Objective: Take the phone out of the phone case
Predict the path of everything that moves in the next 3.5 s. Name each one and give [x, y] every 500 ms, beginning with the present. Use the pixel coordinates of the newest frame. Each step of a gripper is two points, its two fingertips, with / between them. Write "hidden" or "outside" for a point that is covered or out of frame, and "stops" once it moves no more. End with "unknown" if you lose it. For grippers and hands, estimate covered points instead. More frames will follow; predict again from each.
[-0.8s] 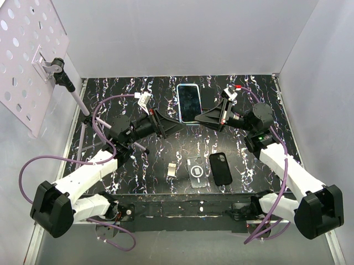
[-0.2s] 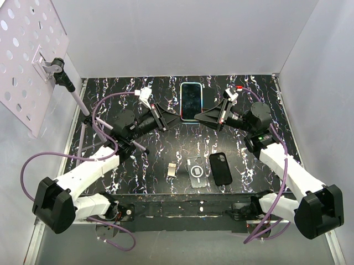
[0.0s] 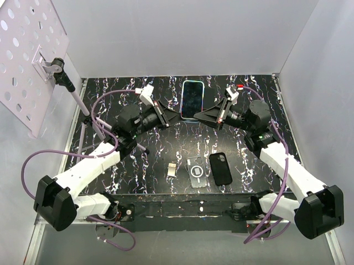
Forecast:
black smartphone: [192, 100] [215, 101] [225, 103] [221, 99] stops
light blue phone case: [192, 101] [181, 109] [178, 119] [184, 128] [214, 150] [239, 166] [242, 168] [242, 168]
robot's left gripper: [183, 114]/[184, 114] [159, 121]/[160, 120] [169, 131]/[170, 131] [176, 140]/[177, 140] [202, 161]/[202, 160] [235, 176]/[236, 175] [236, 178]/[242, 173] [225, 174]/[240, 167]
robot's right gripper: [194, 117]/[194, 117] [219, 105]/[219, 105] [226, 112]/[226, 112] [223, 107]/[224, 107] [233, 107]/[245, 111] [242, 112]/[258, 115] [241, 125]/[257, 128] [243, 132]/[260, 134]

